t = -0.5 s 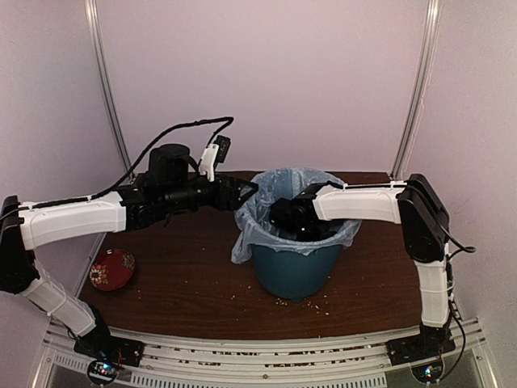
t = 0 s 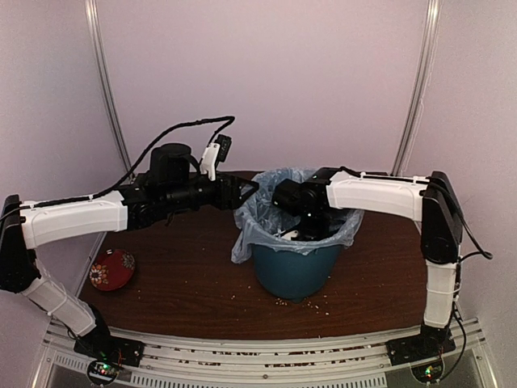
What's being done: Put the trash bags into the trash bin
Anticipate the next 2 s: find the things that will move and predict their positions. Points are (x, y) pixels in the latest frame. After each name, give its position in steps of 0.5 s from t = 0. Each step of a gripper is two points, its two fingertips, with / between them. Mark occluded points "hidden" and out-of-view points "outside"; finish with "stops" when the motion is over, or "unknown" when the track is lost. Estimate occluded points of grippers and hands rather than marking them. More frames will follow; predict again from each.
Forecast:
robot's left gripper: (240, 182)/(258, 188) (240, 181)/(258, 186) (239, 180)/(257, 186) (228, 135)/(254, 144) (181, 139)/(213, 150)
robot's right gripper: (301, 268)/(301, 268) (293, 242)/(293, 242) (296, 224)/(296, 224) (340, 151)/(352, 137) (385, 151)/(416, 150)

